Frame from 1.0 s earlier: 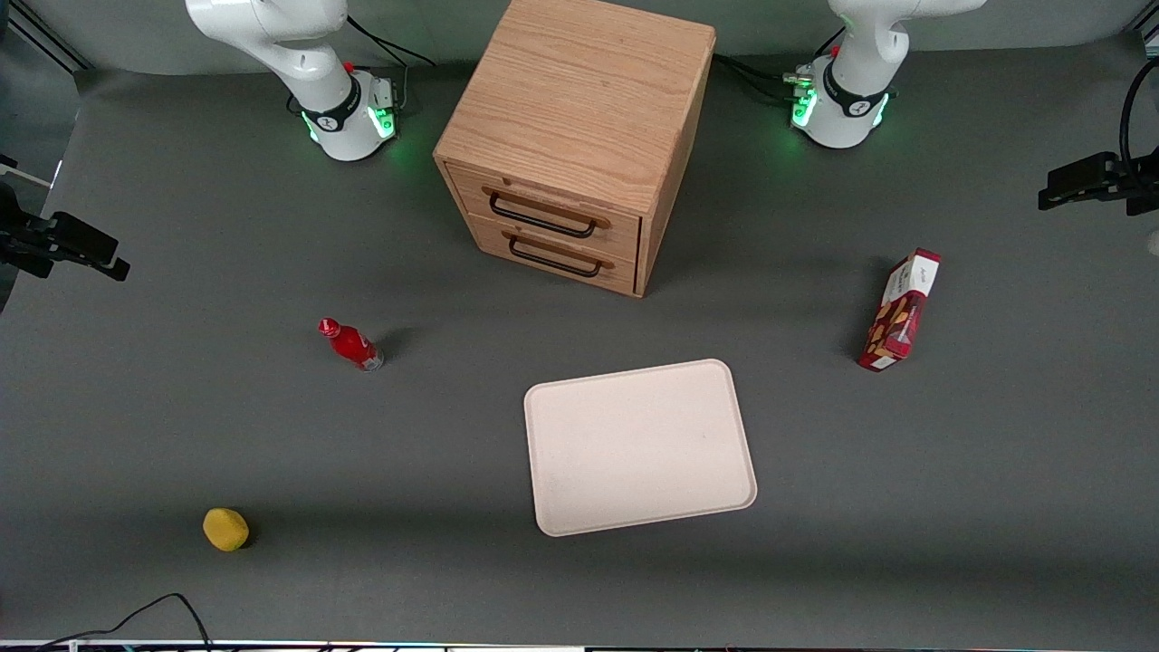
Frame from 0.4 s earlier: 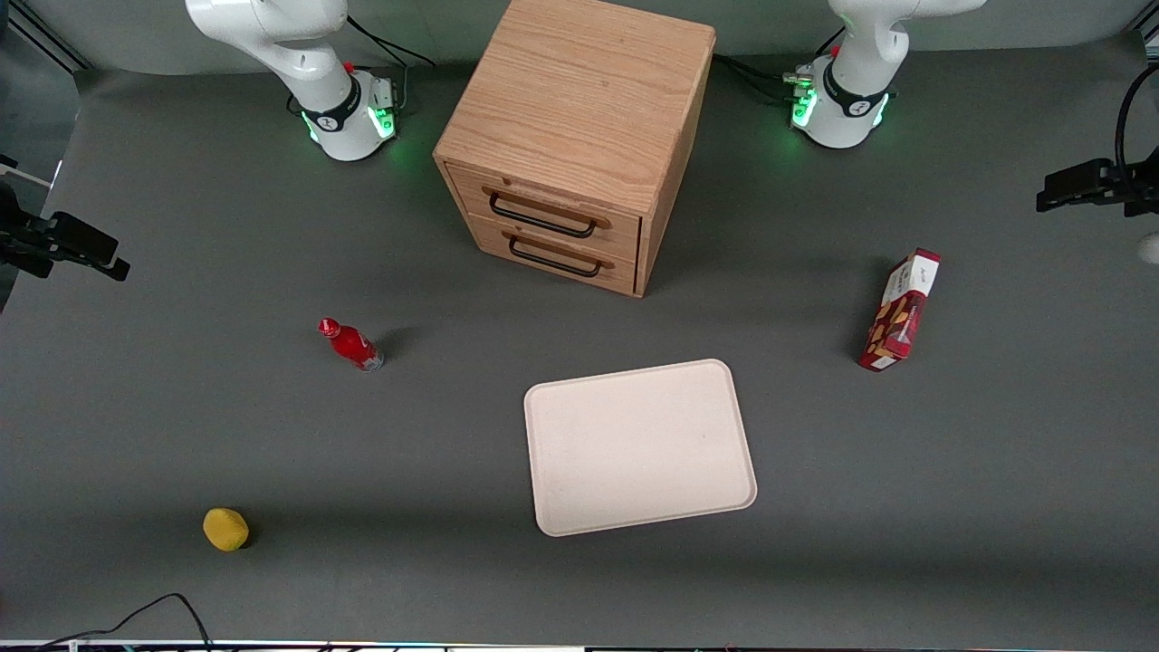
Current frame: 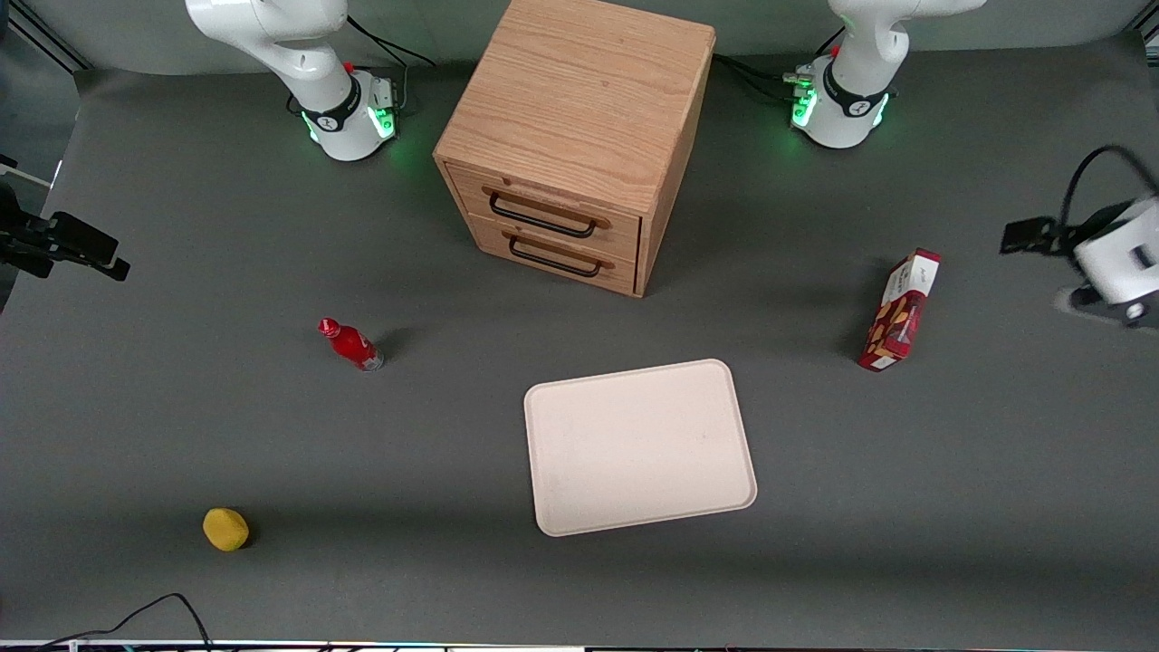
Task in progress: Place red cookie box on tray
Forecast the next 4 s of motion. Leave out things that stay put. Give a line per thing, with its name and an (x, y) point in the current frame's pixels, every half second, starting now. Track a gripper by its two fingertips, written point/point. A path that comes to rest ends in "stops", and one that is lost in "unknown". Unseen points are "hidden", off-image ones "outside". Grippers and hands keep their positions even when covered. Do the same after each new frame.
red cookie box: (900, 312) (900, 312) (898, 313) (931, 311) (922, 299) (782, 383) (728, 416) stops
right gripper: (1005, 232)/(1001, 250) (906, 269)/(899, 287) (891, 279)/(886, 295) (926, 282)/(924, 298) (913, 272)/(915, 290) (765, 359)/(764, 375) (769, 351)/(767, 367) (868, 282)/(866, 302) (966, 213)/(964, 236)

